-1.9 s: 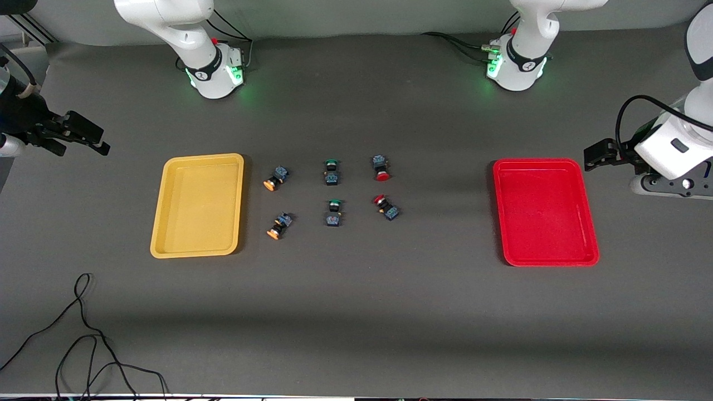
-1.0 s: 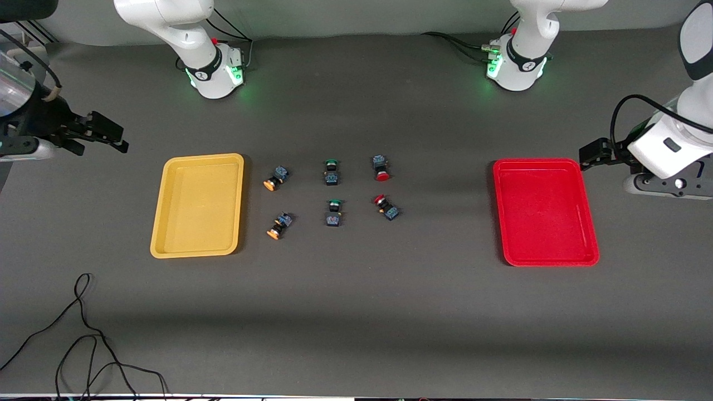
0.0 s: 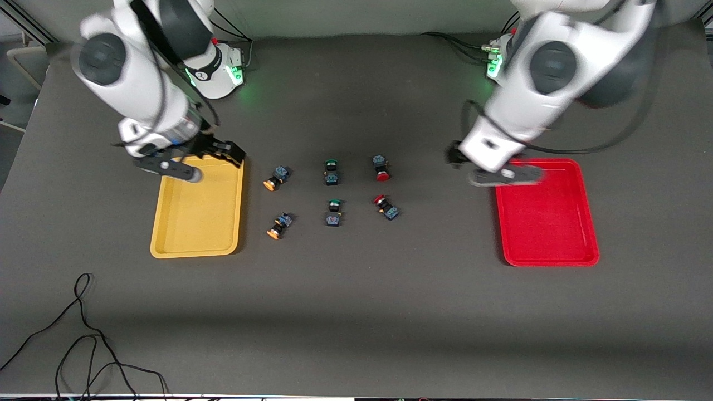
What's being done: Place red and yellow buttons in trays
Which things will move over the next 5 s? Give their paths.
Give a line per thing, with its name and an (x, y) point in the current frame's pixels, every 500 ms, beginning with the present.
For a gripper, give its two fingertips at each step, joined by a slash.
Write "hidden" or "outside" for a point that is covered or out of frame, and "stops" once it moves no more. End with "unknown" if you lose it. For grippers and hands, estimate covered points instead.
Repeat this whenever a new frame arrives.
yellow push button: (276, 178) (276, 178) (276, 178) (276, 178) (276, 178) (269, 179) (254, 176) (193, 169) (185, 172) (195, 182) (199, 184)
red push button: (380, 168) (380, 168) (380, 168) hidden hidden hidden (460, 181) (533, 194) (530, 212) (531, 216) hidden
robot's left gripper: (456, 166)/(494, 163) (378, 150)/(412, 147) (365, 163)/(395, 160) (370, 170)/(397, 166) (375, 174)/(391, 170) (383, 183)/(392, 180) (465, 189)/(477, 187) (539, 210)/(550, 210) (525, 224)/(538, 225) (536, 211)/(573, 212) (470, 208)/(505, 201)
robot's right gripper: (205, 156)/(239, 164) (237, 165)/(266, 175) (260, 171)/(285, 180) (265, 171)/(288, 181) (267, 173)/(286, 181) (272, 176)/(282, 181) (252, 173)/(263, 178) (176, 163)/(187, 168) (177, 170)/(187, 175) (191, 181)/(201, 185) (186, 178)/(205, 187)

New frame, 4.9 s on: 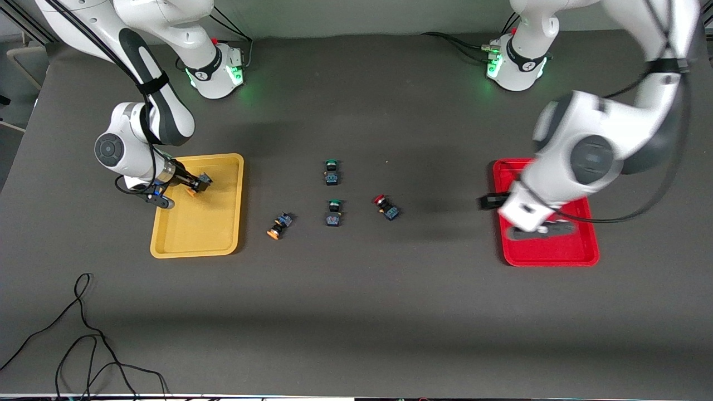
yellow push button: (280, 226) (280, 226) (280, 226) (280, 226) (280, 226) (279, 226) (264, 227) (230, 217) (165, 203) (168, 207) (186, 214)
red push button: (387, 207) (387, 207) hidden hidden hidden (478, 205) (534, 214) (566, 219) stops
robot's left gripper: (490, 207)/(526, 203) (391, 201)/(421, 188) (376, 212)/(401, 198) (383, 215)/(398, 206) (393, 230)/(404, 223) (475, 215)/(491, 213) (570, 217)/(586, 218) (558, 223)/(571, 225) (564, 222)/(596, 227) (597, 199)/(638, 203) (608, 180)/(652, 184)
robot's right gripper: (189, 179)/(204, 186) (172, 184)/(196, 195) (175, 192)/(202, 206) (228, 197)/(256, 213) (258, 209)/(281, 225) (269, 214)/(290, 227) (276, 222)/(284, 227) (235, 209)/(244, 216) (148, 192)/(158, 198) (169, 203)/(177, 208) (191, 214)/(198, 218)

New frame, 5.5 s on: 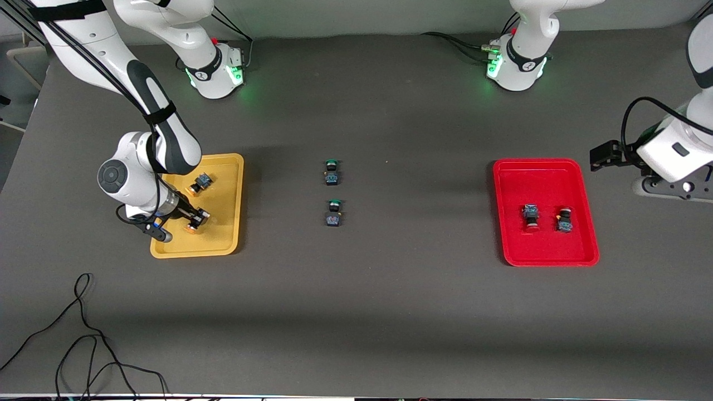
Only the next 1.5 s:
robot's right gripper: (197, 216)/(204, 220) (190, 214)/(207, 226) (160, 204)/(184, 215) (97, 171)/(131, 175)

